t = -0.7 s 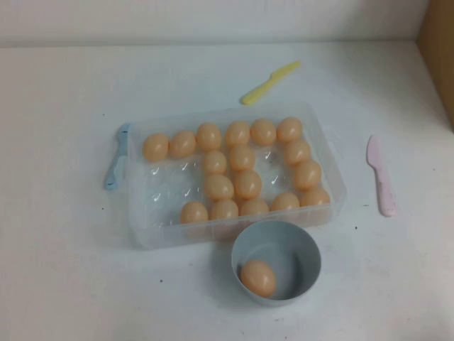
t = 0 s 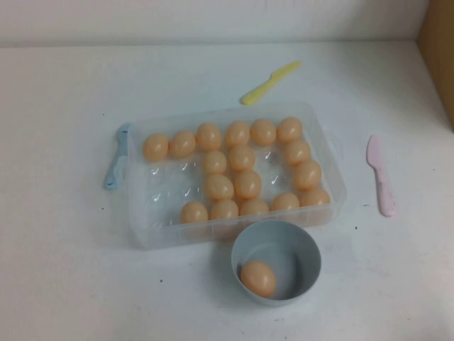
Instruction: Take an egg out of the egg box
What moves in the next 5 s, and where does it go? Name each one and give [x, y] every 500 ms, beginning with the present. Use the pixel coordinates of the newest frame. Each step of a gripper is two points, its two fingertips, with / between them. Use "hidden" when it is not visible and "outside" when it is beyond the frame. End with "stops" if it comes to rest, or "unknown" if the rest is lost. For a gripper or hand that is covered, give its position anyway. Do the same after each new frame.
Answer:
robot's left gripper: outside outside outside outside [27, 266]/[27, 266] [104, 198]/[104, 198] [170, 193]/[182, 201] [181, 191]/[207, 205] [185, 201]/[211, 213] [181, 202]/[206, 214] [179, 207]/[204, 219]

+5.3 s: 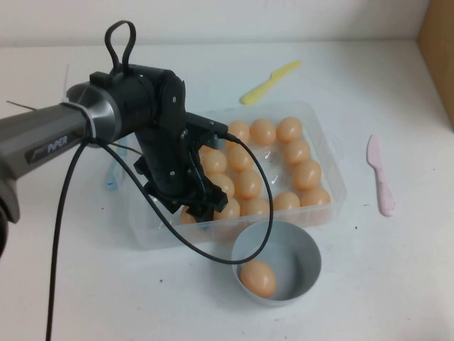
brown egg: [192, 217] [189, 212] hidden hidden hidden [269, 246] [287, 251] [276, 248] [278, 249] [283, 250] [277, 248]
robot's left gripper: [179, 210]/[203, 222] [180, 209]/[199, 218] [203, 165]/[223, 180] [278, 228]/[297, 246] [281, 232]/[308, 259] [242, 175]/[244, 176] [184, 187]/[184, 187] [144, 165]/[144, 166] [135, 185]/[135, 185] [15, 244]/[16, 244] outside

